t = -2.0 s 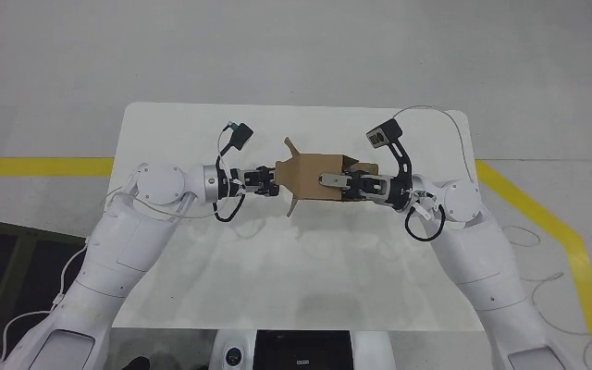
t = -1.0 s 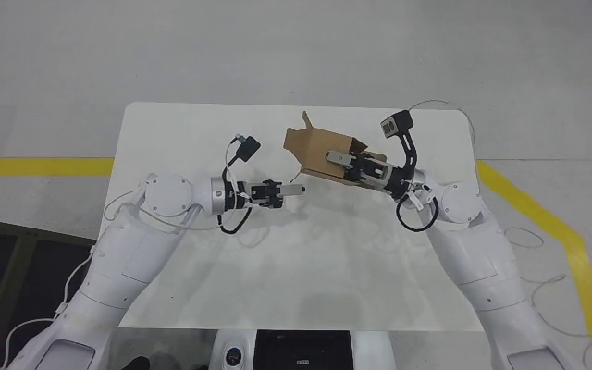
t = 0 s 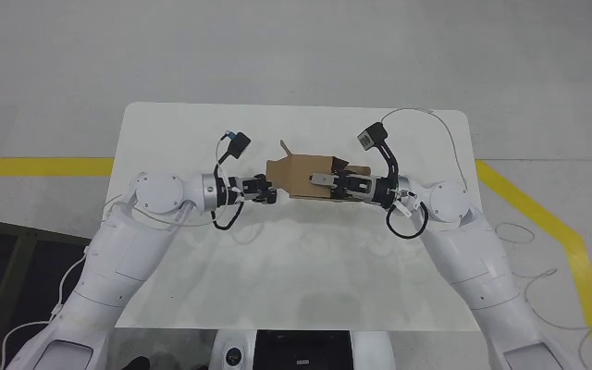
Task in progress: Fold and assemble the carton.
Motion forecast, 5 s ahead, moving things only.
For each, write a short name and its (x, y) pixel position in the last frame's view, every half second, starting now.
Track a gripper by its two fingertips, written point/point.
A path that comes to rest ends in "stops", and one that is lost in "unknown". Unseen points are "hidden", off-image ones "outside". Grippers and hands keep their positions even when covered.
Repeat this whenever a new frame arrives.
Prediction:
brown cardboard carton: (313, 178) (315, 187) (314, 190) (313, 188) (315, 184) (318, 180) (323, 182) (321, 181) (319, 181) (316, 181) (313, 180)
robot's left gripper: (275, 192)/(293, 180) (263, 180)/(279, 166) (257, 178)/(274, 162) (264, 188)/(281, 176) (267, 192)/(286, 181) (266, 190)/(284, 178) (260, 183)/(273, 168) (259, 186)/(279, 174) (259, 188)/(279, 175) (265, 190)/(283, 177) (272, 196)/(286, 182)
robot's right gripper: (309, 178)/(309, 178) (314, 183)/(314, 183) (304, 207)/(304, 207) (310, 189)/(309, 189) (305, 190)/(305, 190) (307, 187)/(307, 187) (322, 180)/(322, 181) (318, 181)/(318, 181) (314, 181)/(314, 181) (309, 182)/(309, 182) (307, 180)/(307, 180)

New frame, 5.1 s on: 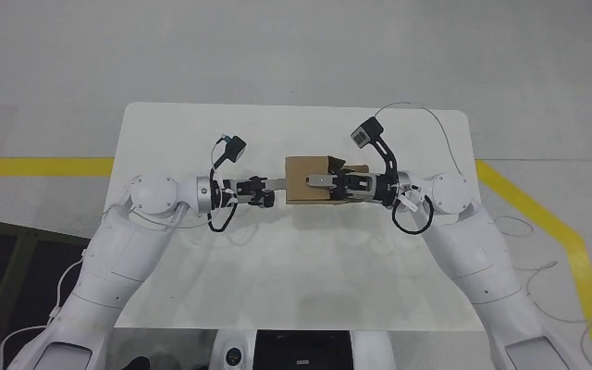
brown cardboard carton: (313, 180) (312, 185) (311, 189) (310, 193) (305, 201) stops
robot's left gripper: (272, 196)/(287, 182) (279, 195)/(293, 182) (273, 190)/(288, 176) (255, 174)/(268, 168) (241, 165)/(263, 181) (240, 164)/(266, 206) (253, 163)/(269, 220) (266, 164)/(273, 221) (281, 170)/(286, 226) (288, 172)/(295, 226) (286, 173)/(296, 225)
robot's right gripper: (306, 180)/(306, 180) (305, 181)/(305, 181) (307, 178)/(307, 178) (302, 192)/(302, 192) (295, 199)/(296, 200) (304, 191)/(312, 204) (325, 191)/(329, 202) (332, 198)/(335, 207) (324, 208)/(333, 218) (332, 218)/(329, 230) (327, 215)/(323, 229)

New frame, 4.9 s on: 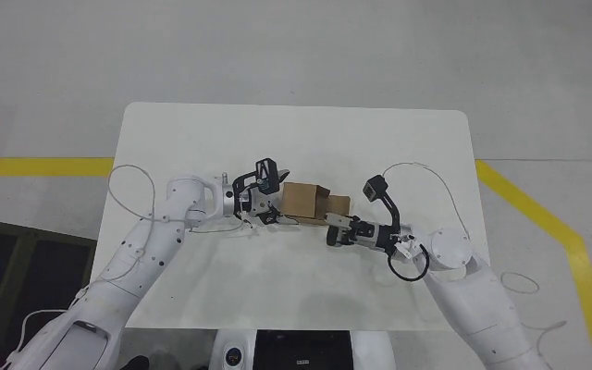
robot's right gripper: (327, 217)/(324, 232) (327, 204)/(322, 217) (313, 198)/(310, 213) (314, 197)/(308, 211) (336, 191)/(335, 206) (324, 192)/(328, 203) (311, 198)/(313, 212) (305, 191)/(303, 209) (303, 189)/(300, 208) (319, 187)/(317, 203) (347, 196)/(351, 212)

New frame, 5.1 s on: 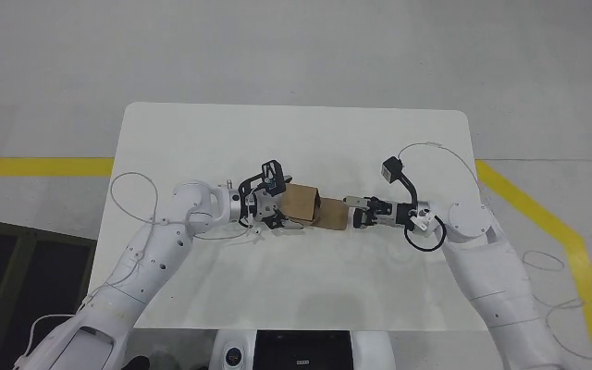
robot's right gripper: (346, 199)/(350, 216) (333, 202)/(337, 218) (338, 195)/(332, 213) (328, 198)/(322, 214) (318, 200)/(315, 215) (314, 204)/(315, 211) (317, 206)/(319, 211) (314, 209)/(316, 212) (312, 209)/(315, 212) (316, 210)/(317, 212) (310, 210)/(311, 212)

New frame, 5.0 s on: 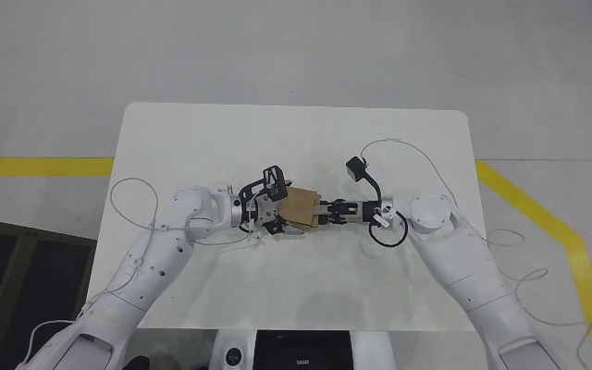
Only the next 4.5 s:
robot's left gripper: (289, 185)/(302, 235) (289, 185)/(302, 234) (288, 184)/(302, 234) (289, 184)/(302, 233) (289, 184)/(303, 234) (284, 179)/(299, 227) (265, 172)/(284, 219) (220, 143)/(255, 163) (191, 123)/(227, 136) (178, 108)/(213, 124)
robot's right gripper: (310, 210)/(311, 212) (312, 205)/(315, 210) (324, 207)/(324, 207) (317, 222)/(317, 222) (313, 218)/(313, 218) (318, 216)/(318, 216) (335, 199)/(335, 199) (374, 163)/(377, 161) (406, 149)/(420, 142) (418, 142)/(439, 135)

